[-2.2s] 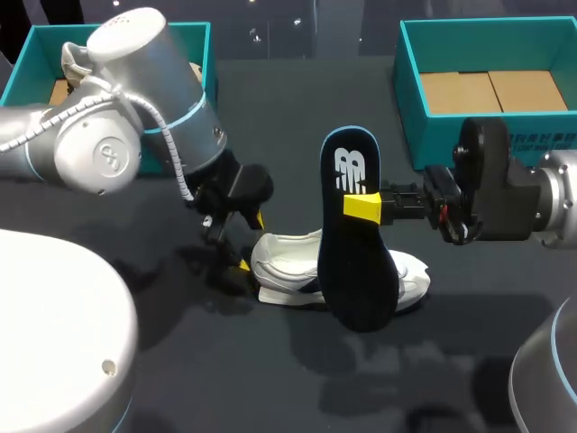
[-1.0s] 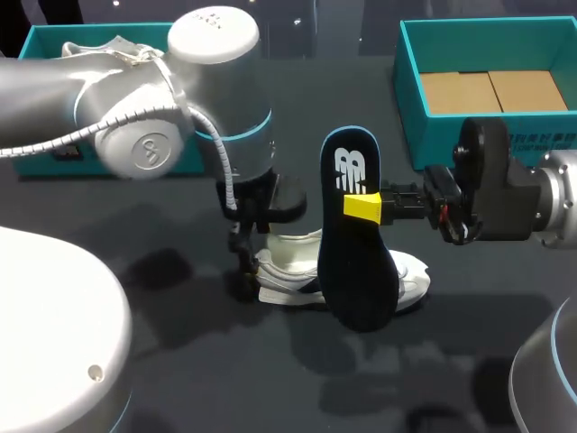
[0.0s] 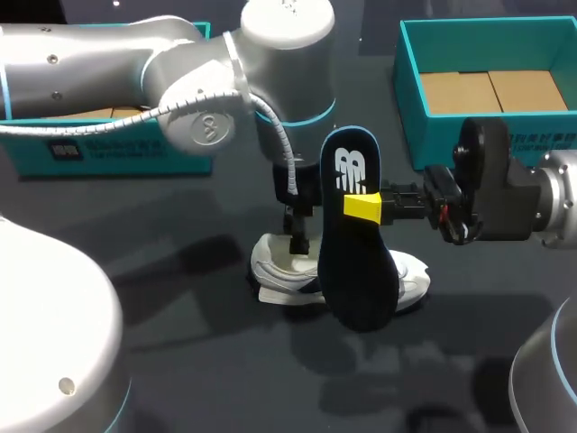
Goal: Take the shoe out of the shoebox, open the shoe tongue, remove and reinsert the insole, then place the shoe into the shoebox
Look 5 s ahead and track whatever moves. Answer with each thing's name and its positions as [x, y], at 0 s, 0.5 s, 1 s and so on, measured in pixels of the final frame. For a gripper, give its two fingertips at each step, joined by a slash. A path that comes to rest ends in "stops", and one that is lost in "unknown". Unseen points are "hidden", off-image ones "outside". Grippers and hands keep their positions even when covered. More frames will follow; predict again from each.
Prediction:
white sneaker: [337, 272] [337, 272] [337, 272] [336, 270] [315, 275] [293, 281] [290, 286] [294, 293] [305, 294] [316, 295] [320, 295]
robot's left gripper: [307, 219]/[303, 256] [316, 228]/[314, 258] [319, 247]/[318, 259] [318, 253]/[317, 255] [304, 249]/[303, 251] [289, 246]/[288, 247] [297, 253]/[295, 253] [309, 261]/[307, 262] [323, 266]/[321, 266] [337, 267]/[335, 267] [358, 264]/[335, 266]

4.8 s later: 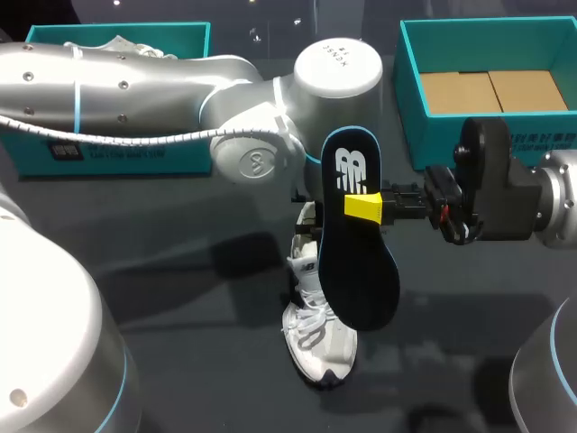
black and blue insole: [356, 233] [356, 233] [356, 233] [356, 233] [356, 233] [356, 233] [356, 233] [394, 202] [407, 172] [403, 154] [392, 145]
robot's left gripper: [344, 268]/[337, 268] [376, 241]/[331, 248] [374, 192]/[326, 215] [360, 175]/[316, 204] [359, 149]/[322, 186] [348, 130]/[323, 173] [334, 112]/[320, 158] [320, 104]/[309, 150] [315, 99]/[304, 147] [315, 99]/[304, 146] [318, 102]/[309, 150]
robot's right gripper: [343, 206]/[342, 204] [343, 206]/[342, 204] [343, 206]/[342, 204] [343, 206]/[342, 204] [343, 206]/[342, 204] [343, 206]/[342, 204] [343, 206]/[342, 204] [387, 168]/[386, 167] [393, 136]/[392, 136] [389, 107]/[388, 108] [383, 92]/[382, 94]

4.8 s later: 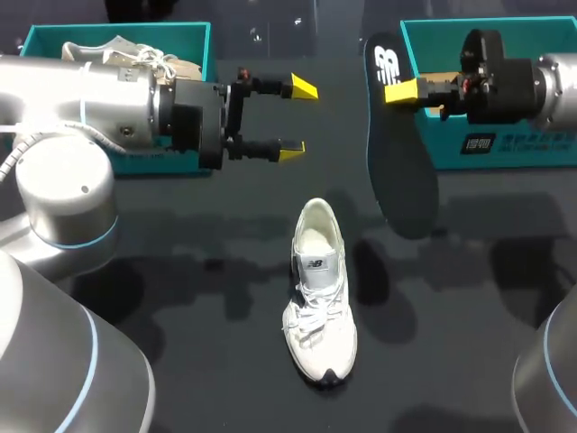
black and blue insole: [398, 142] [382, 149] [370, 147] [354, 143] [343, 140] [341, 139] [340, 138] [307, 133] [274, 143] [253, 137] [259, 117]
robot's left gripper: [316, 99]/[304, 147] [320, 105]/[314, 153] [330, 113]/[325, 151] [339, 119]/[336, 141] [343, 122]/[341, 135] [346, 126]/[345, 130] [345, 125]/[344, 128] [311, 121]/[310, 124] [280, 133]/[280, 136] [260, 137]/[259, 141] [261, 134]/[260, 138]
robot's right gripper: [383, 97]/[383, 98] [368, 101]/[368, 103] [354, 99]/[353, 101] [336, 101]/[336, 103] [325, 100]/[325, 102] [324, 103]/[323, 105] [325, 97]/[324, 109] [339, 96]/[332, 140] [357, 111]/[348, 155] [365, 117]/[356, 160] [366, 117]/[357, 160]

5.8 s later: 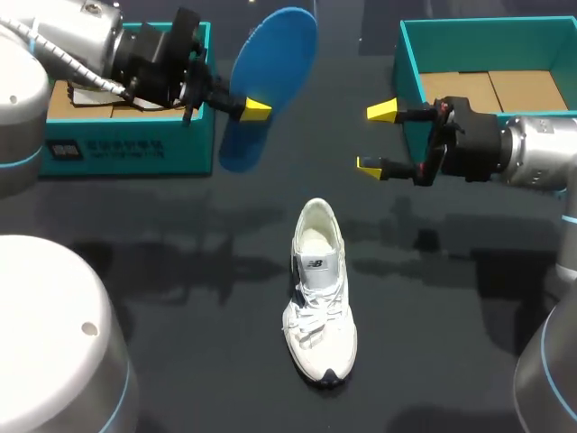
black and blue insole: [268, 86] [272, 83] [277, 96] [282, 116] [283, 133] [284, 144] stops
robot's left gripper: [268, 110]/[268, 112] [275, 97]/[275, 97] [285, 102]/[286, 101] [294, 115]/[294, 113] [294, 128]/[294, 126] [293, 137]/[294, 134] stops
robot's right gripper: [366, 117]/[357, 160] [366, 117]/[357, 160] [366, 117]/[357, 160] [366, 117]/[357, 160] [366, 117]/[357, 160] [366, 115]/[361, 158] [356, 89]/[368, 139] [333, 75]/[362, 127] [299, 68]/[343, 113] [272, 64]/[329, 93] [254, 74]/[315, 92]

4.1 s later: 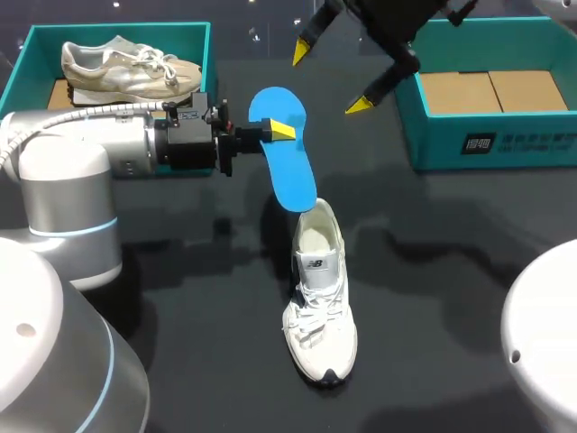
robot's right gripper: [292, 66]/[340, 107] [269, 65]/[327, 91] [250, 74]/[311, 90] [238, 82]/[302, 92] [228, 81]/[292, 91] [247, 83]/[311, 98] [266, 83]/[325, 104] [282, 88]/[333, 115] [299, 98]/[340, 132] [322, 107]/[348, 146] [334, 108]/[344, 151]

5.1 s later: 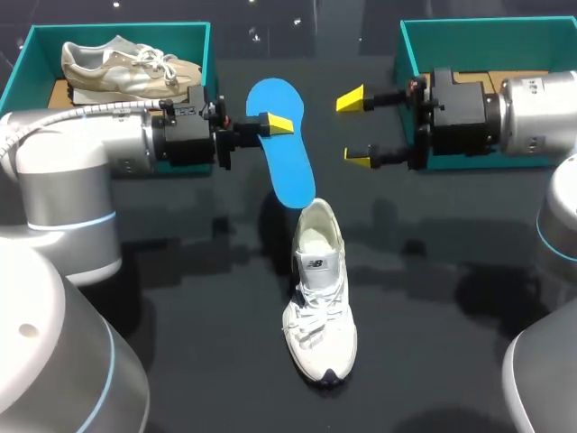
black and blue insole: [282, 141] [273, 113] [257, 85] [250, 73] [245, 67] [244, 84] [248, 100] [254, 126] [270, 128] [290, 129] [301, 130]
robot's left gripper: [292, 130]/[292, 128] [285, 111]/[285, 110] [272, 96]/[272, 97] [267, 87]/[267, 89] [263, 90]/[264, 93] [262, 92]/[262, 95] [264, 102]/[264, 106] [265, 121]/[266, 124] [281, 119]/[281, 121] [303, 120]/[303, 123] [312, 122]/[312, 124]
robot's right gripper: [336, 109]/[344, 152] [342, 114]/[342, 158] [345, 117]/[342, 161] [345, 118]/[342, 162] [345, 118]/[342, 161] [345, 117]/[342, 161] [345, 117]/[342, 161] [345, 117]/[342, 161] [330, 122]/[331, 161] [310, 125]/[313, 158] [300, 135]/[302, 150]

